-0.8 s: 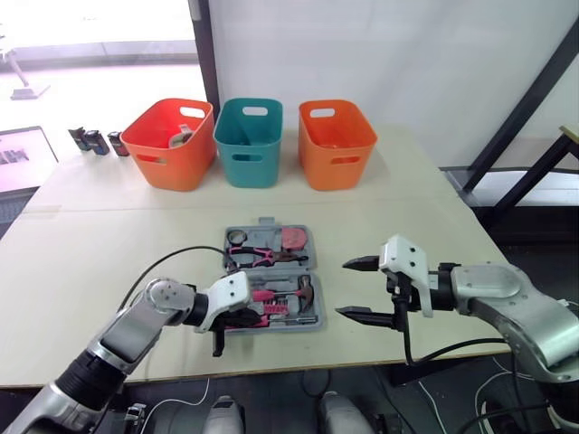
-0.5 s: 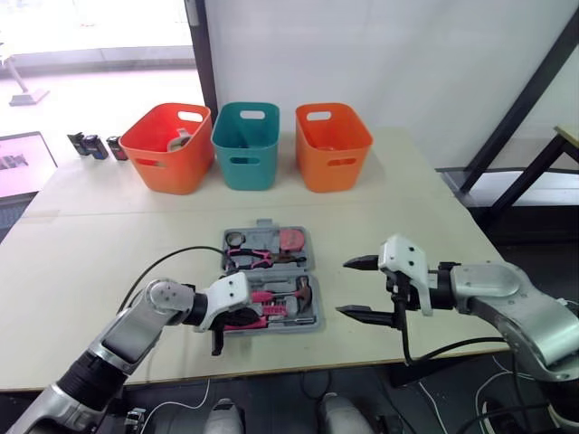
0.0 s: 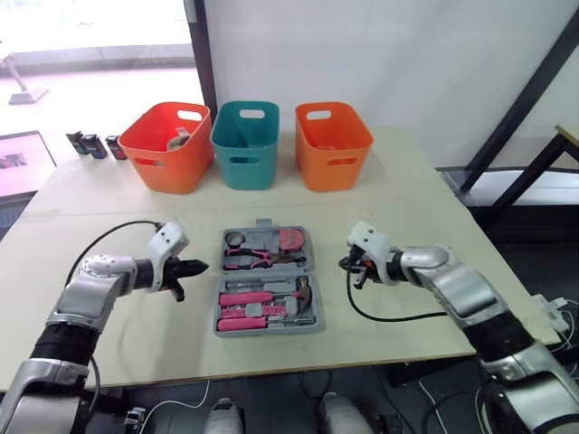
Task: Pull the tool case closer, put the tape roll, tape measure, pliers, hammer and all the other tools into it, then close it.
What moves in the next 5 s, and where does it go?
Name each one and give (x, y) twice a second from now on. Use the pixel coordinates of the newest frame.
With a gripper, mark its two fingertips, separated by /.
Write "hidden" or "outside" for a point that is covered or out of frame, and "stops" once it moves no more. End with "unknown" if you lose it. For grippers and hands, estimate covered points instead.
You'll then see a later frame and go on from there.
grey tool case: (268, 281) (270, 280) (261, 301) (259, 312) (260, 315) (260, 314) (261, 313) (261, 313) (258, 314) (255, 315) (253, 313)
left gripper: (209, 265)/(207, 268) (230, 270)/(228, 272) (222, 289)/(220, 292) (218, 301)/(216, 303) (217, 305)/(215, 307) (212, 300)/(210, 303) (211, 304)/(209, 307) (236, 343)/(234, 346) stops
right gripper: (338, 262)/(339, 265) (306, 270)/(307, 273) (298, 285)/(299, 287) (294, 290)/(294, 292) (292, 289)/(293, 292) (303, 285)/(304, 287) (325, 277)/(326, 280) (319, 277)/(320, 279) (297, 264)/(298, 267) (280, 253)/(282, 257) (277, 249)/(277, 253)

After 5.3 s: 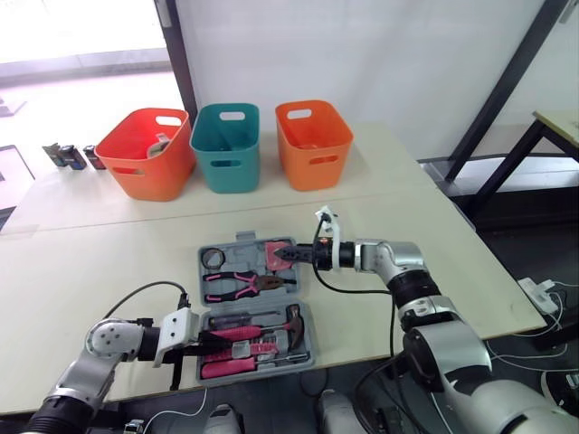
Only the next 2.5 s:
grey tool case: (253, 311) (253, 310) (252, 310) (256, 332) (258, 338) (259, 338)
left gripper: (233, 342)/(232, 345) (233, 339)/(231, 343) (217, 314)/(215, 318) (160, 321)/(158, 325) (152, 318)/(151, 321) (160, 309)/(158, 313)
right gripper: (280, 250)/(274, 253) (279, 245)/(272, 256) (279, 243)/(271, 258) (294, 276)/(295, 315) (327, 281)/(325, 327) (364, 278)/(357, 324)

